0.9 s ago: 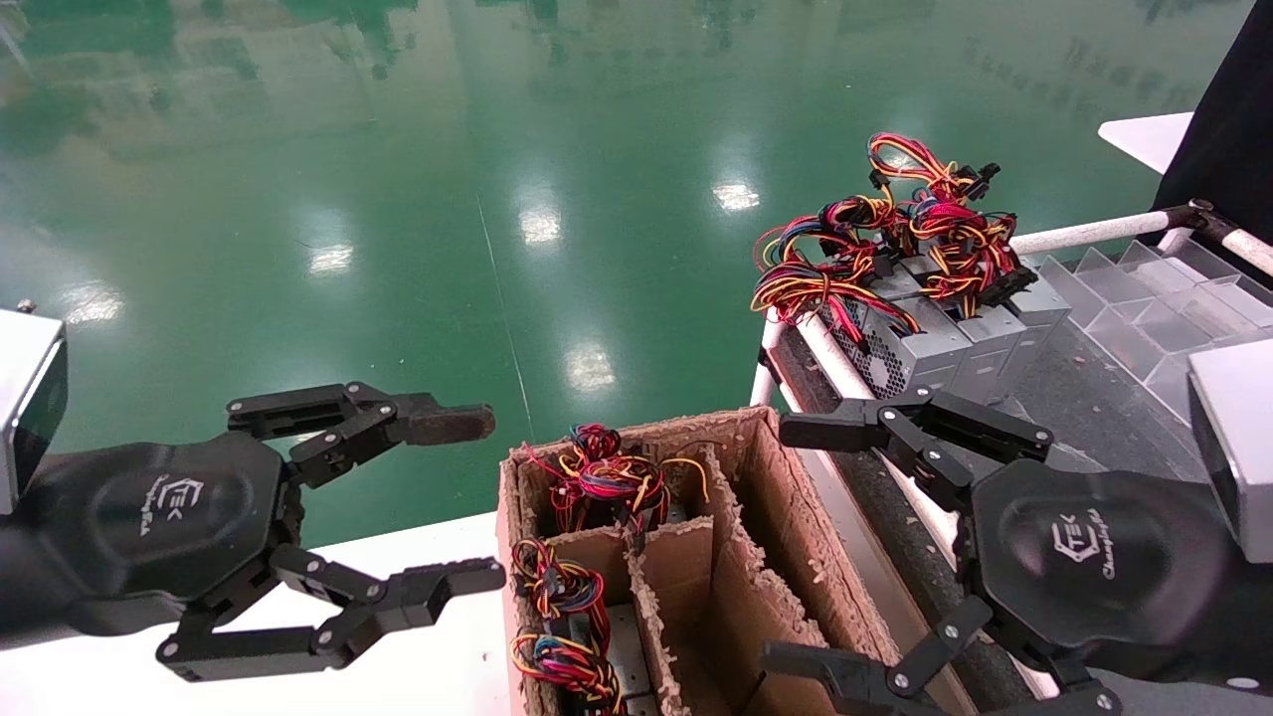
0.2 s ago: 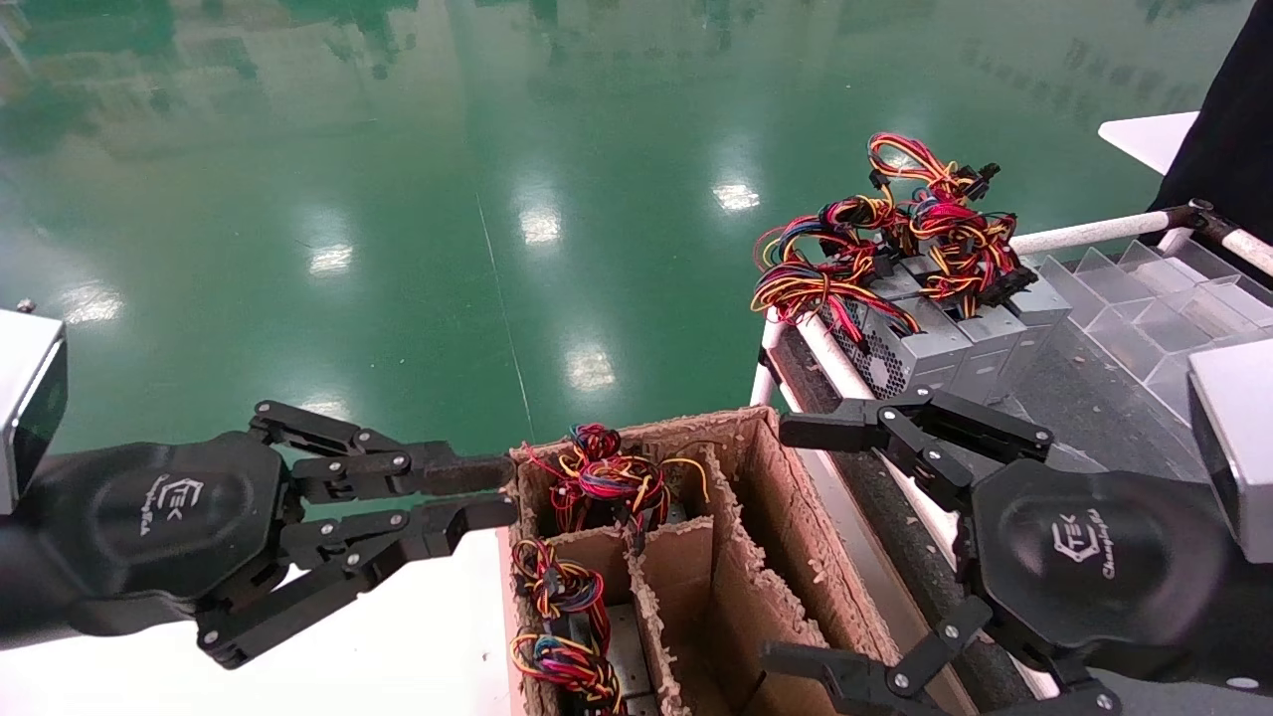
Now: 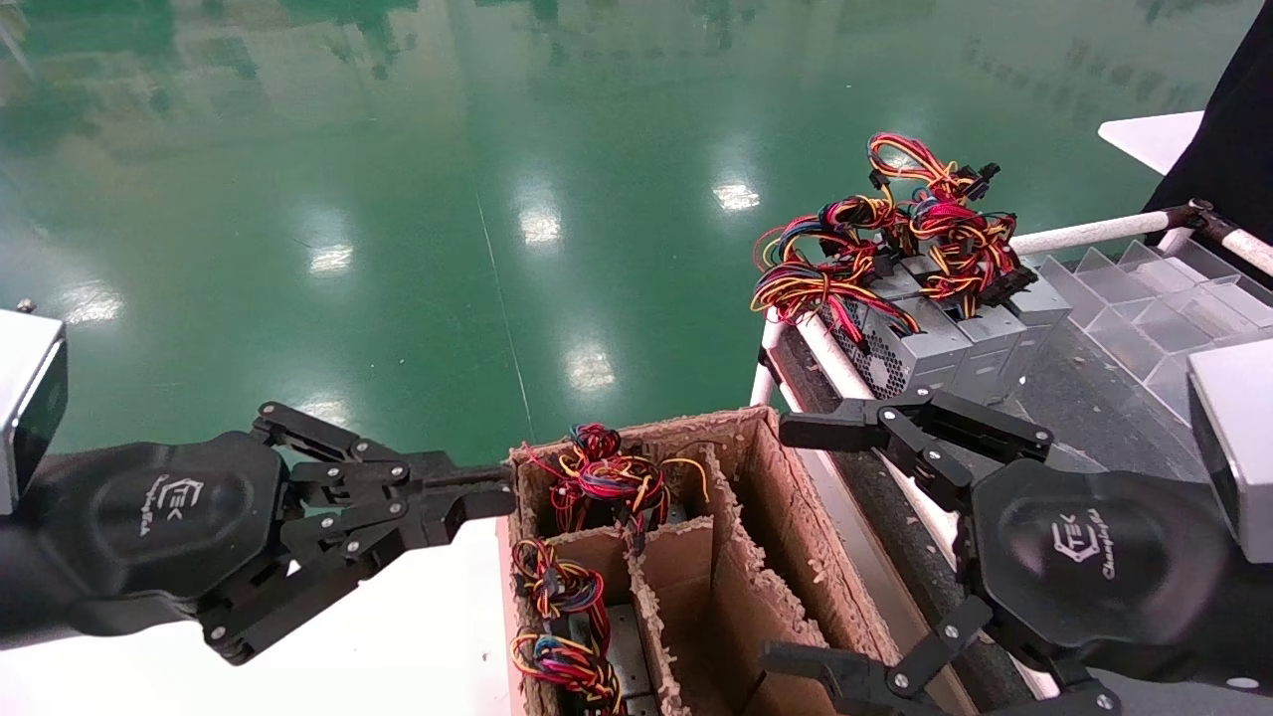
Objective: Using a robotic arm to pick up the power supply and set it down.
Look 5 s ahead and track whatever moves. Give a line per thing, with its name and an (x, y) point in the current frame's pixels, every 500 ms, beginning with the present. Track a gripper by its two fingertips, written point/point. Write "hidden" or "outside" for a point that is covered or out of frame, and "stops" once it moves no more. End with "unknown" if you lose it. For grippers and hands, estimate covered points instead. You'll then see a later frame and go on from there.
gray power supply with colored cables: (587, 686) (587, 686) (587, 686) (587, 686) (587, 686) (587, 686) (592, 686) (597, 686) (610, 673) (681, 576) (858, 404)
robot's left gripper: (515, 504)/(514, 470) (516, 493)/(516, 481) (514, 511)/(513, 464) (502, 556)/(500, 429) (481, 594)/(481, 405) (474, 605)/(475, 399) stops
robot's right gripper: (768, 652)/(778, 471) (768, 652)/(778, 471) (771, 644)/(784, 472) (697, 679)/(715, 531) outside/(593, 645) outside/(570, 648) outside/(555, 650) (537, 698)/(546, 664) (552, 642)/(556, 626) (650, 466)/(655, 451) (918, 224)/(923, 212)

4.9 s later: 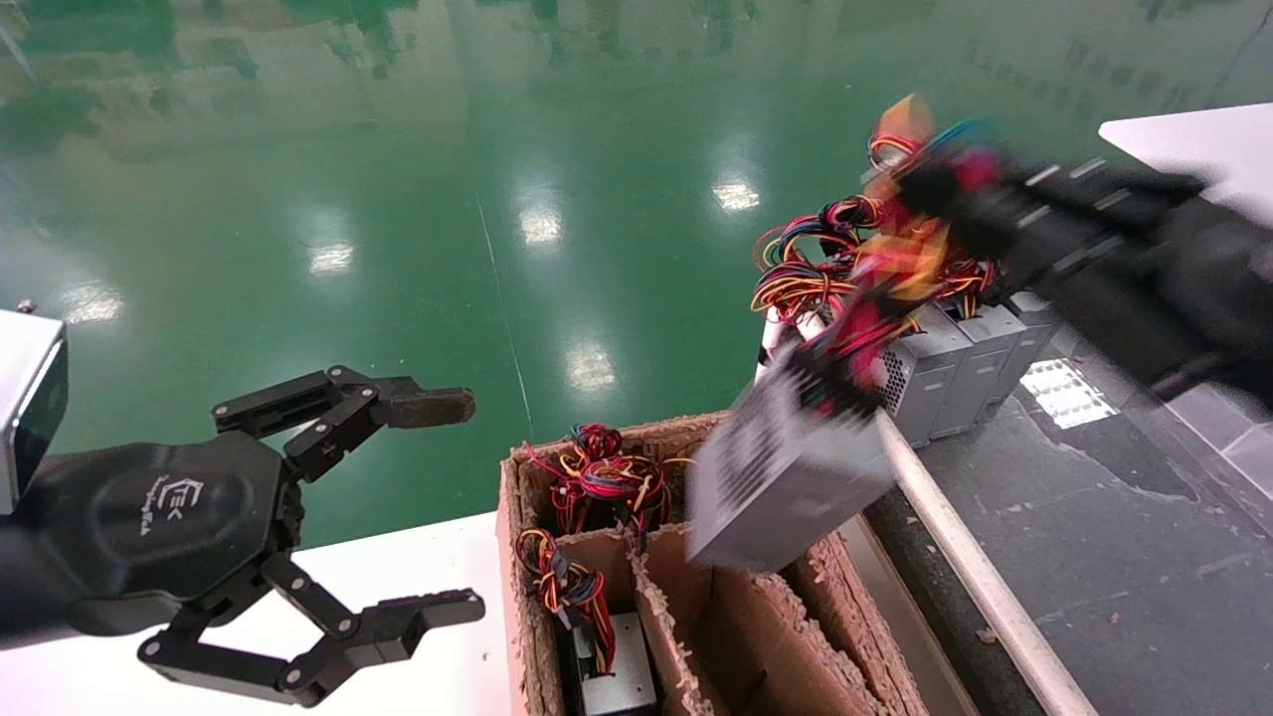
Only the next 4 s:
gray power supply with colored cables: (818, 406) (1018, 397) (1087, 453) (1018, 440) (979, 422) (954, 409) (947, 408) stops
robot's right gripper: (856, 259)/(862, 246) (1104, 208)/(1112, 198) (1171, 275)/(1179, 267) (1070, 296)/(1076, 289) (986, 270)/(992, 264) (955, 259)/(961, 253) (946, 266)/(952, 260) (966, 274)/(980, 258) (981, 242)/(1016, 200)

